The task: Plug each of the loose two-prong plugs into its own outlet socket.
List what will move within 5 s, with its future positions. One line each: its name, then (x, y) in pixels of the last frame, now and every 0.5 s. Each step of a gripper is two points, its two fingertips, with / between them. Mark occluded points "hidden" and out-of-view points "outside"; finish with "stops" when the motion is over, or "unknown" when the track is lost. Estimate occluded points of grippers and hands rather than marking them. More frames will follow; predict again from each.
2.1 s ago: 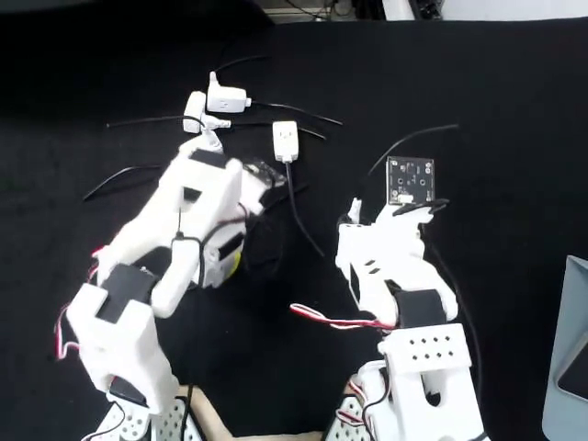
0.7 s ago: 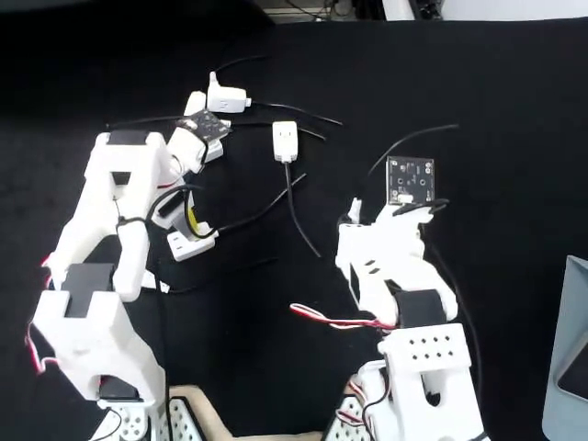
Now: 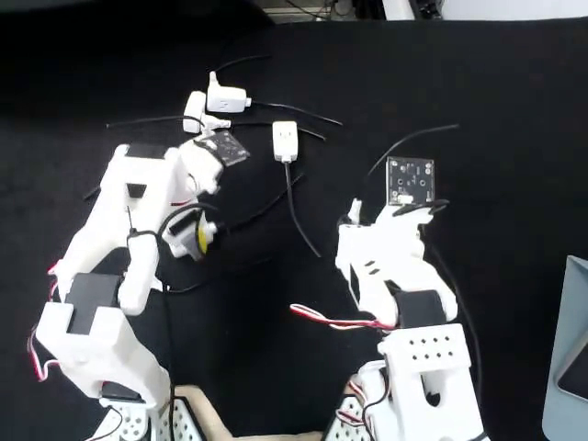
white outlet socket with black cord: (191, 240) (198, 240) (209, 256) (209, 256) (209, 256) (209, 256) (209, 256) (209, 256) (209, 256) (209, 256) hidden
white two-prong plug with black cord: (354, 213) (354, 215) (354, 215) (295, 242) (236, 268) (220, 259) (220, 246) (214, 249) (207, 252) (197, 253) hidden
left gripper: (202, 251)/(185, 242) (210, 250)/(193, 239) (211, 243)/(196, 242) (203, 228)/(183, 241) (194, 214)/(171, 241) (210, 233)/(204, 259) (220, 245)/(210, 254) (209, 242)/(198, 252) (198, 239)/(186, 250) (169, 233)/(149, 249) (116, 226)/(81, 252)
right gripper: (343, 219)/(364, 217) (343, 220)/(364, 219) (343, 220)/(364, 219) (284, 249)/(304, 240) (226, 277)/(243, 262) (210, 267)/(228, 252) (212, 255)/(229, 240) (206, 259)/(222, 242) (200, 262)/(216, 245) (191, 264)/(207, 246) (188, 265)/(203, 248)

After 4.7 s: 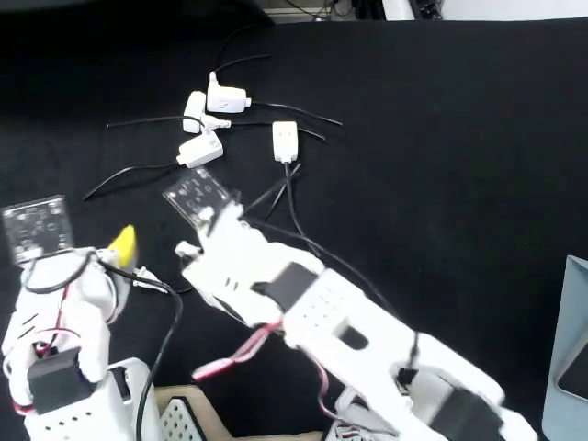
white outlet socket with black cord: (286, 141) (286, 141) (286, 141) (286, 141) (286, 141) (286, 141) (286, 141) (286, 141) (286, 141) (286, 141) (278, 128)
left gripper: (131, 225)/(96, 252) (106, 226)/(72, 252) (107, 226)/(73, 252) (108, 228)/(74, 253) (112, 228)/(78, 254) (132, 227)/(97, 255) (158, 233)/(125, 259) (206, 264)/(176, 269) (215, 266)/(183, 257) (219, 256)/(198, 243) (205, 191)/(182, 187)
right gripper: (185, 262)/(199, 244) (190, 266)/(205, 251) (192, 268)/(207, 253) (191, 268)/(206, 253) (190, 267)/(207, 251) (188, 260)/(211, 241) (210, 249)/(239, 229) (306, 231)/(338, 219) (314, 239)/(345, 229) (332, 234)/(363, 227) (333, 234)/(364, 227)

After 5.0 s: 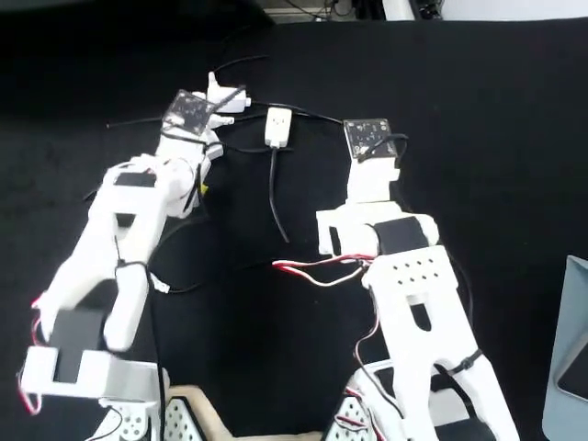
white outlet socket with black cord: (278, 128) (278, 128) (278, 128) (278, 128) hidden hidden hidden hidden hidden hidden (201, 249)
left gripper: (205, 191)/(182, 187) (213, 185)/(175, 183) (245, 189)/(205, 183) (286, 192)/(253, 180) (290, 168)/(272, 163) (290, 150)/(276, 147) (287, 138)/(275, 135) (255, 198)/(244, 193) (223, 220)/(211, 219) (190, 242)/(177, 244) (157, 264)/(143, 270)
right gripper: (333, 234)/(364, 227) (354, 229)/(385, 226) (368, 228)/(399, 228) (375, 229)/(406, 230) (375, 229)/(406, 230) (375, 229)/(406, 230) (375, 232)/(406, 232) (375, 232)/(406, 232) (346, 240)/(377, 236) (317, 249)/(348, 239) (288, 257)/(319, 243)

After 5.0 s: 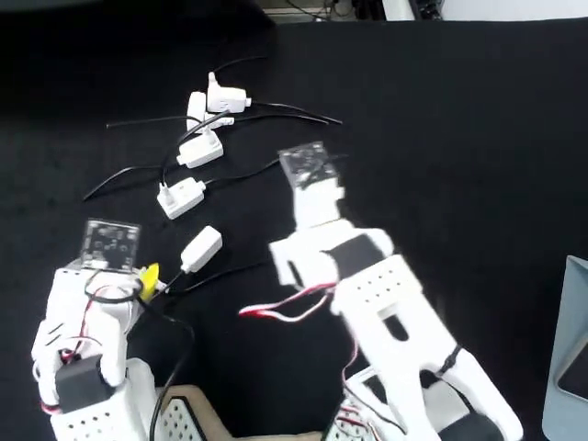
white outlet socket with black cord: (201, 249) (201, 249) (201, 249) (201, 249) (201, 249) (213, 250) (234, 250) (254, 251) hidden hidden hidden
white two-prong plug with black cord: (150, 280) (150, 280) (145, 285) (142, 288) (144, 289) (164, 287) (198, 282) (231, 277) (244, 275) stops
left gripper: (157, 264)/(143, 270) (144, 254)/(108, 273) (141, 255)/(106, 274) stops
right gripper: (288, 257)/(319, 243) (223, 287)/(243, 264) (216, 292)/(226, 270) (218, 292)/(223, 272) (219, 285)/(225, 273) (237, 282)/(242, 273) (269, 282)/(272, 273) (300, 282)/(302, 273) (297, 282)/(301, 271) (271, 282)/(280, 268) (245, 282)/(259, 264)

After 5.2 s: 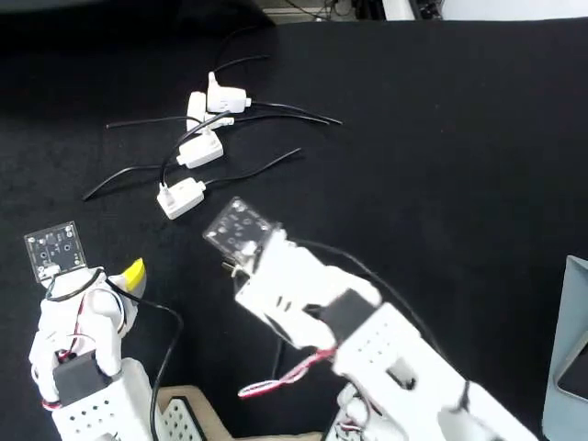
white two-prong plug with black cord: (243, 271) hidden hidden hidden (198, 194) (234, 174) (275, 186) (320, 208) (340, 212) (345, 217) (345, 219)
right gripper: (234, 280)/(253, 262) (236, 283)/(254, 264) (237, 281)/(252, 265) (210, 246)/(223, 230) (175, 198)/(198, 171) (205, 174)/(231, 147) (250, 187)/(274, 166) (304, 213)/(326, 200) (330, 207)/(352, 202) (337, 209)/(365, 205) (346, 228)/(361, 204)

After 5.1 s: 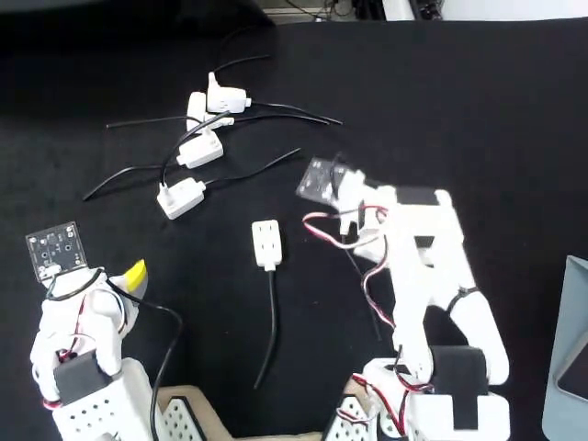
right gripper: (348, 232)/(359, 204) (343, 234)/(349, 209) (320, 231)/(328, 212) (296, 217)/(307, 199) (296, 232)/(300, 213) (295, 239)/(301, 220) (295, 245)/(301, 227) (296, 248)/(304, 230) (298, 252)/(306, 234) (297, 252)/(307, 235) (293, 248)/(304, 231)

